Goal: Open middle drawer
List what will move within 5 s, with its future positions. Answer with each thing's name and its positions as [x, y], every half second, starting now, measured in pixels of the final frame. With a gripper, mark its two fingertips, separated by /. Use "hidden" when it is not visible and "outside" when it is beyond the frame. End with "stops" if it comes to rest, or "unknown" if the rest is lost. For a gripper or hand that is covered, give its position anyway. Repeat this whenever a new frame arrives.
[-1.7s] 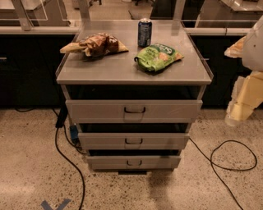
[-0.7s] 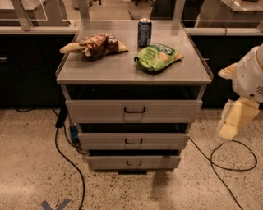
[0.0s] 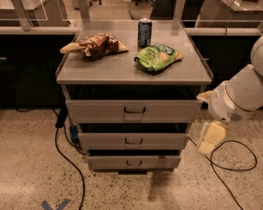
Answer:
robot gripper: [197, 97]/[202, 154] [194, 98]/[198, 155] [184, 108]/[186, 160] [175, 115]/[176, 165] [170, 122]/[170, 169] [166, 129]/[167, 174] [163, 134]/[163, 177] [159, 136]/[159, 178] [156, 136]/[154, 177] [153, 136]/[150, 177] [150, 135]/[148, 175]

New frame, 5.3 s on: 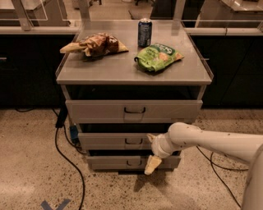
gray drawer with black handle: [134, 138] [134, 138] [134, 138] [134, 138] [134, 138] [134, 138] [134, 139] [134, 144] [134, 145] [134, 146] [134, 147]
robot gripper: [148, 135]/[147, 174] [144, 133]/[144, 171] [140, 131]/[142, 168] [138, 129]/[140, 165] [141, 126]/[143, 160] [140, 129]/[143, 163] [140, 130]/[143, 166] [140, 140]/[142, 177] [140, 141]/[141, 180] [139, 144]/[141, 183] [139, 145]/[140, 186]

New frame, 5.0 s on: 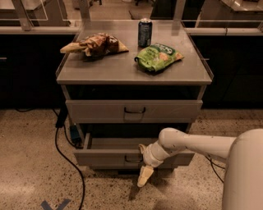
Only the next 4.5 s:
gray drawer with black handle: [134, 147] [135, 149] [134, 151] [134, 152] [135, 156] [135, 159] [135, 159] [135, 162] stops
robot gripper: [139, 145]/[140, 186] [139, 149]/[141, 189] [140, 153]/[141, 192] [140, 154]/[141, 195] [140, 162]/[141, 203] [140, 169]/[141, 208] [140, 169]/[141, 208] [140, 172]/[142, 208] [140, 166]/[142, 206] [140, 160]/[142, 202]

